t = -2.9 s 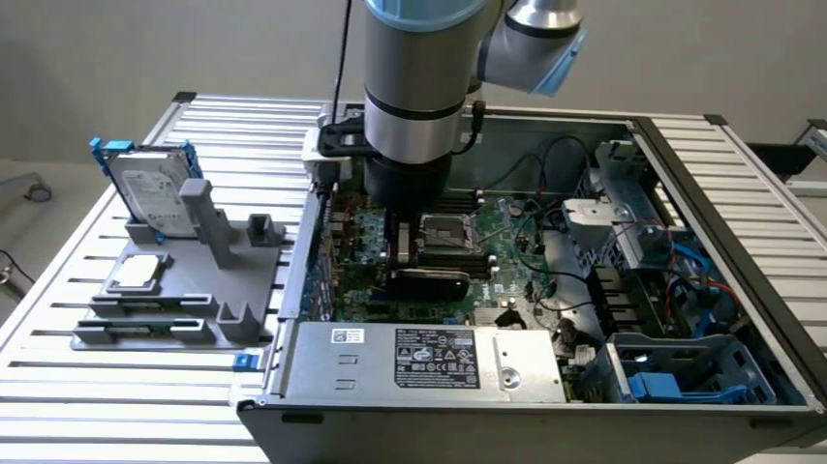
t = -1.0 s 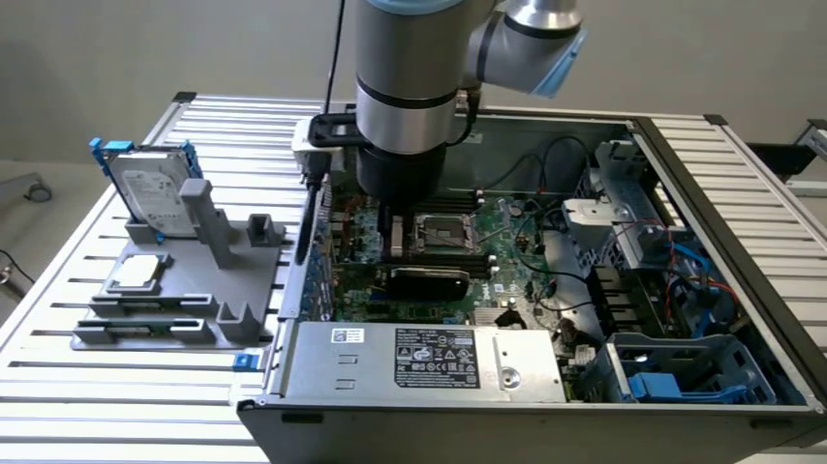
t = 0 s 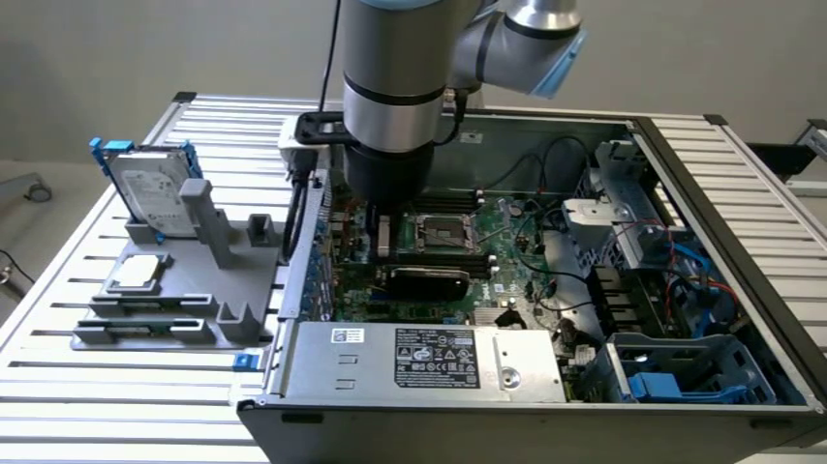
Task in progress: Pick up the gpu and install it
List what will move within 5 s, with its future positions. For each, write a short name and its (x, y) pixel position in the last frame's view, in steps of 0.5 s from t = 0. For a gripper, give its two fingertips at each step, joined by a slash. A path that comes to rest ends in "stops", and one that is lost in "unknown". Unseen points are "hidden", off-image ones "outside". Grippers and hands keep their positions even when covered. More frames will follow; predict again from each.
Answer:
gripper: (378, 259)/(378, 259) (373, 260)/(373, 261) (369, 262)/(369, 262) (365, 263)/(365, 264) (362, 264)/(362, 265) (360, 264)/(360, 264) (359, 263)/(359, 264) (356, 263)/(356, 263) (352, 262)/(352, 262) stops

